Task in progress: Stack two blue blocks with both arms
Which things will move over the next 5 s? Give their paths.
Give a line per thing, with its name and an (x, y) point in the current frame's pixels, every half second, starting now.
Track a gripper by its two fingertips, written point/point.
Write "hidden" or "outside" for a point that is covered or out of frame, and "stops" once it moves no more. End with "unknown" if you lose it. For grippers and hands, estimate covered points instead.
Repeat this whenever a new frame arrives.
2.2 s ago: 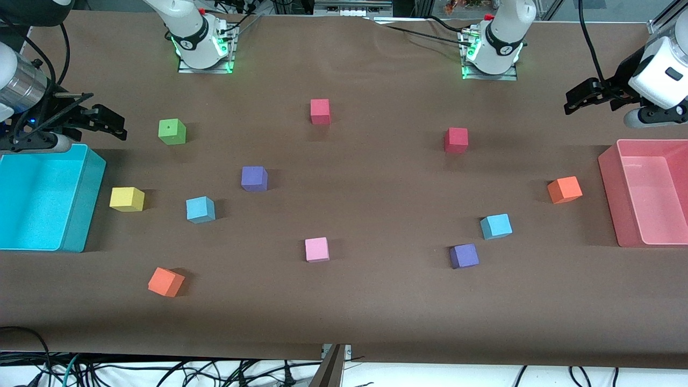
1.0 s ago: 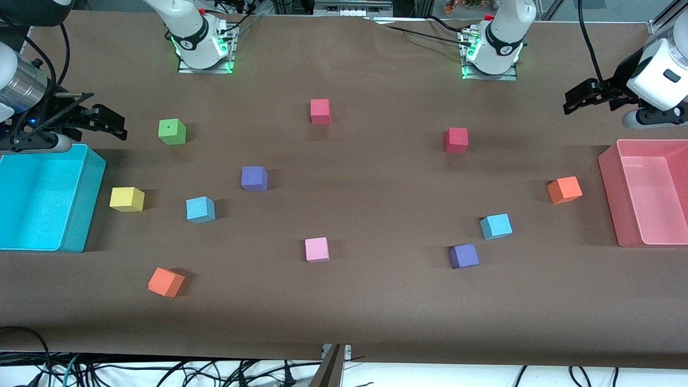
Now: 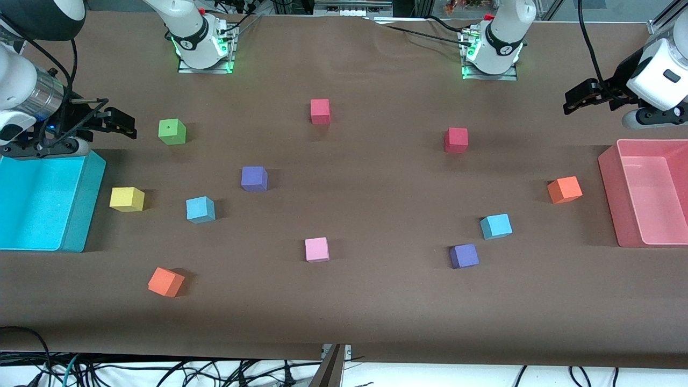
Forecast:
light blue block: (200, 210) (200, 210) (200, 210) (200, 210) (200, 210) (200, 210) (203, 206) (241, 191) (296, 180) (318, 183) (318, 183)
robot's left gripper: (566, 110)/(608, 106) (566, 110)/(608, 106) (566, 110)/(608, 107) (565, 111)/(607, 107) (565, 111)/(607, 108) (564, 112)/(606, 108) (564, 112)/(606, 108) (564, 112)/(606, 108) (562, 120)/(603, 116) (547, 155)/(585, 152) (519, 200)/(551, 196)
robot's right gripper: (94, 138)/(134, 136) (96, 142)/(136, 139) (123, 177)/(158, 174) (171, 202)/(200, 198) (181, 212)/(210, 207) (191, 214)/(213, 210) (187, 213)/(205, 209) (226, 193)/(244, 192) (299, 178)/(317, 178) (309, 185)/(329, 185) (300, 181)/(330, 180)

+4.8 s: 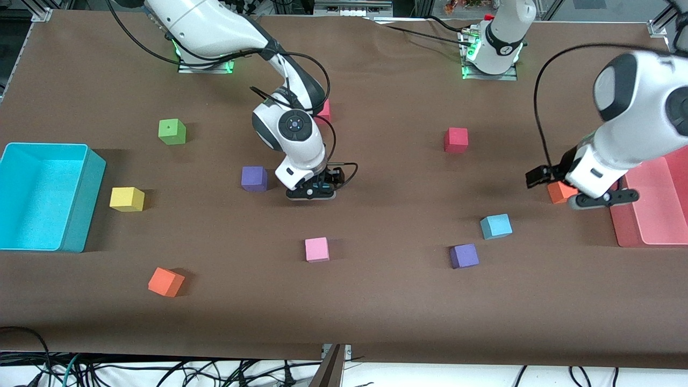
light blue block: (496, 226) (496, 226) (496, 226) (496, 226) (497, 224) (489, 210) (427, 191) hidden hidden hidden hidden
robot's left gripper: (528, 185)/(563, 181) (504, 218)/(534, 214) (488, 227)/(517, 224) (483, 230)/(509, 228) (491, 231)/(509, 231) (490, 214)/(509, 214) (396, 188)/(417, 186) (328, 177)/(347, 175) (315, 182)/(333, 180) (308, 178)/(326, 176) (308, 178)/(325, 175)
robot's right gripper: (306, 186)/(334, 186) (279, 167)/(310, 160) (262, 161)/(286, 143) (272, 172)/(290, 150) (291, 175)/(307, 152) (296, 181)/(311, 159) stops

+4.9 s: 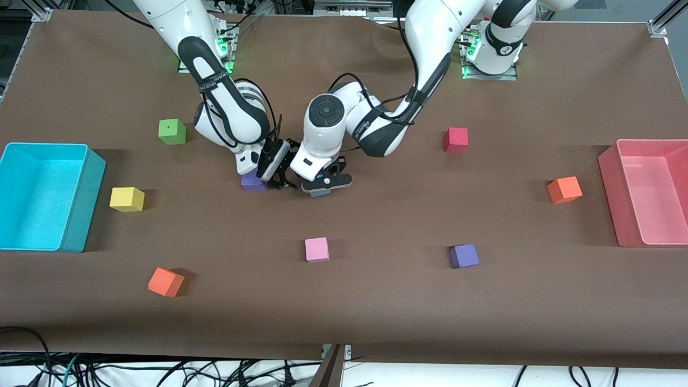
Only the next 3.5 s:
robot's left gripper: (308, 178)/(326, 175) (307, 178)/(326, 174) (301, 180)/(330, 175) (325, 193)/(356, 184) (421, 171)/(456, 160) (536, 137)/(577, 131) (571, 131)/(614, 128) (569, 128)/(612, 125)
robot's right gripper: (296, 185)/(311, 162) (296, 185)/(311, 162) (295, 186)/(310, 163) (286, 188)/(302, 165) (286, 174)/(304, 152) (279, 152)/(295, 130) (200, 147)/(221, 124) (116, 134)/(153, 120)

